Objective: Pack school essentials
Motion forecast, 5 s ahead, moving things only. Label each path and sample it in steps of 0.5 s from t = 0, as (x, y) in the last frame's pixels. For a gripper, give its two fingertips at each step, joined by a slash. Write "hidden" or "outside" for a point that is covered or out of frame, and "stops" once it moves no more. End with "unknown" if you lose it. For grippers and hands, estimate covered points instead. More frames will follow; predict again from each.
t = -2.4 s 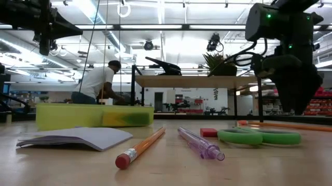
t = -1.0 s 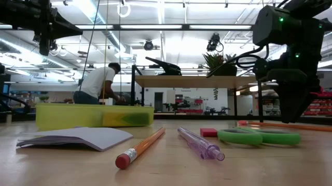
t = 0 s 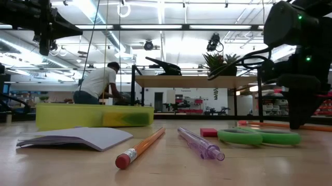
orange pencil: (287, 126) (286, 126) (282, 123) (245, 111) (188, 93) (130, 75) (110, 78) (91, 80) (79, 82) hidden hidden
robot's right gripper: (295, 133)/(300, 131) (299, 133)/(300, 132) (298, 129)/(298, 129) (265, 105)/(265, 105) (220, 89)/(220, 89) (149, 79)/(149, 80) (118, 87)/(118, 87) (102, 83)/(102, 82) (102, 94)/(101, 93) (114, 109)/(112, 108) (106, 100)/(105, 98)

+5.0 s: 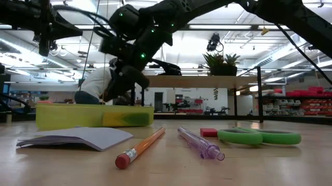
robot's left gripper: (83, 34)/(83, 32) (83, 34)/(83, 33) (79, 48)/(79, 46) (71, 82)/(71, 80) (68, 95)/(71, 91) (61, 113)/(62, 113) (72, 110)/(73, 111) (89, 94)/(90, 92) (92, 80)/(92, 75) (86, 74)/(85, 68) (90, 64)/(88, 57)
robot's right gripper: (106, 100)/(105, 98) (72, 78)/(72, 77) (80, 76)/(82, 75) (126, 33)/(127, 34) (138, 25)/(139, 26) (138, 25)/(139, 26) (138, 25)/(139, 26) (144, 31)/(145, 31) (168, 35)/(168, 35) (176, 34)/(177, 34) (190, 47)/(190, 48)

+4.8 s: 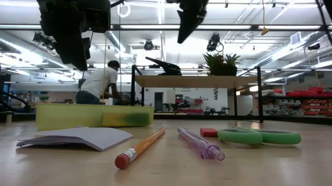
orange pencil: (141, 147) (141, 147) (141, 147) (141, 147) (141, 147) (128, 144) (106, 139) (108, 137) (116, 136) stops
small white notebook: (76, 138) (76, 138) (76, 138) (76, 138) (76, 138) (72, 137) (67, 134) stops
robot's left gripper: (87, 70)/(85, 63) (113, 51)/(113, 42) (140, 68)/(146, 61) (151, 118)/(163, 114) (147, 123)/(169, 117) (153, 130)/(171, 125) (154, 132)/(160, 131) (161, 129)/(161, 129) (166, 122)/(166, 122) (143, 123)/(156, 120) (142, 130)/(150, 129)
robot's right gripper: (180, 43)/(180, 43) (218, 51)/(219, 51) (240, 50)/(240, 50) (242, 44)/(242, 45) (241, 43)/(241, 44) (240, 42)/(240, 43) (238, 41)/(238, 42) stops

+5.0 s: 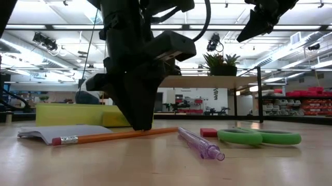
orange pencil: (118, 136) (121, 135) (123, 134) (128, 134) (132, 134) (132, 134) (136, 134) (143, 134) (149, 134) (151, 133) (153, 133)
green-handled scissors: (258, 136) (258, 136) (258, 136) (258, 136) (258, 136) (258, 136) (260, 137) (264, 137) stops
robot's left gripper: (142, 130)/(150, 129) (140, 142)/(143, 142) (146, 142)/(146, 142) (158, 118)/(159, 118) (152, 96)/(158, 95) (96, 117)/(106, 120) (78, 144)/(83, 152) (95, 150)/(95, 151) (106, 131)/(107, 132) (110, 110)/(110, 110) (120, 97)/(124, 98)

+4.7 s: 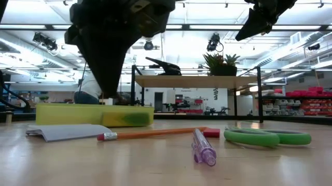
robot's left gripper: (111, 97)/(112, 97) (122, 102)/(129, 103) (124, 121)/(133, 123) (131, 126)/(145, 127) (152, 101)/(164, 102) (137, 94)/(141, 94) (163, 85)/(164, 84) (161, 79)/(176, 72) (167, 93)/(183, 86) (188, 110)/(206, 108) (181, 120)/(197, 120)

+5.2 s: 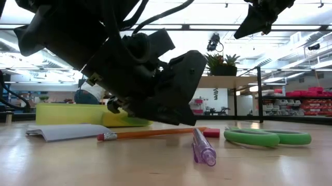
orange pencil: (153, 133) (152, 133) (152, 133) (150, 121) (139, 96) (106, 74) (85, 75) (88, 93) hidden hidden hidden
robot's left gripper: (180, 122)/(195, 122) (172, 144)/(184, 145) (174, 148)/(176, 148) (177, 128)/(179, 128) (175, 96)/(176, 96) (127, 76)/(128, 76) (113, 76)/(113, 77) (110, 100)/(110, 101) (108, 102)/(111, 108) (120, 82)/(124, 84) (153, 74)/(160, 68)
robot's right gripper: (235, 37)/(235, 38) (235, 37)/(235, 38) (235, 37)/(235, 38) (235, 37)/(235, 38) (235, 36)/(235, 37) (233, 34)/(233, 35) (232, 33)/(232, 34) (231, 31)/(231, 32) stops

